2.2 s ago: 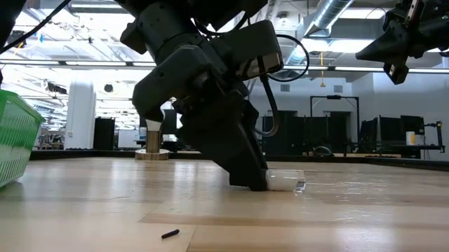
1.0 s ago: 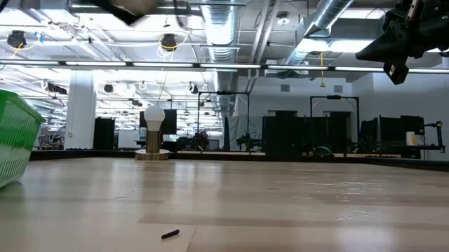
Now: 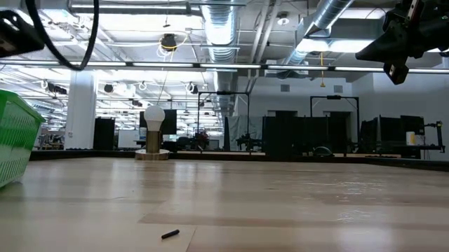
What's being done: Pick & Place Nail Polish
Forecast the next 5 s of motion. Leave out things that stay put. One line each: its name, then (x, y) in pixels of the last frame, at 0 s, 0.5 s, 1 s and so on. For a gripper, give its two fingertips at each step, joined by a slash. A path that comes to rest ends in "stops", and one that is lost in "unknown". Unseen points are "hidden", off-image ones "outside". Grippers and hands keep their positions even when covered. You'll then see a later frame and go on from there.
robot's left gripper: outside outside outside outside outside outside outside outside (81, 4)/(81, 4) (78, 40)/(78, 40) (86, 49)/(86, 49)
robot's right gripper: (356, 57)/(356, 57) (356, 57)/(356, 57) (356, 57)/(356, 57) (356, 56)/(356, 57) (355, 34)/(352, 50) (372, 80)/(368, 92) outside outside outside outside outside

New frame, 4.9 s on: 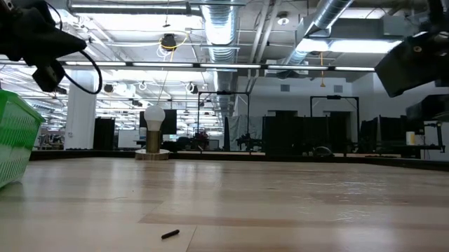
yellow nail polish bottle: hidden (377, 139) (227, 50) hidden hidden hidden hidden hidden hidden hidden hidden
robot's left gripper: (84, 44)/(84, 44) (88, 52)/(88, 52) (75, 42)/(75, 42) (56, 7)/(56, 6) (54, 3)/(53, 2) (54, 3)/(53, 2) outside outside (72, 18)/(71, 17) (97, 36)/(97, 36) (102, 41)/(102, 41)
robot's right gripper: outside (433, 176)/(427, 176) (236, 51)/(236, 57) outside (16, 46)/(24, 53) (3, 49)/(16, 59) outside/(26, 28) outside outside outside (341, 20)/(341, 20)

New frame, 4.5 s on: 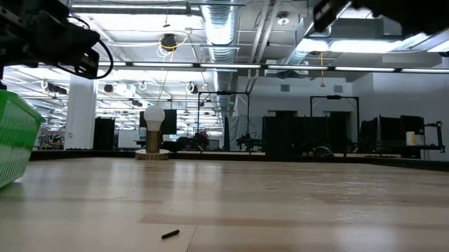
robot's left gripper: (97, 36)/(97, 36) (102, 41)/(102, 41) (103, 43)/(102, 43) (102, 46)/(101, 45) (105, 46)/(105, 45) (109, 51)/(108, 50) stops
robot's right gripper: outside (341, 20)/(341, 20) (342, 9)/(342, 9) (367, 9)/(367, 9) (373, 49)/(373, 49) (371, 52)/(371, 52) stops

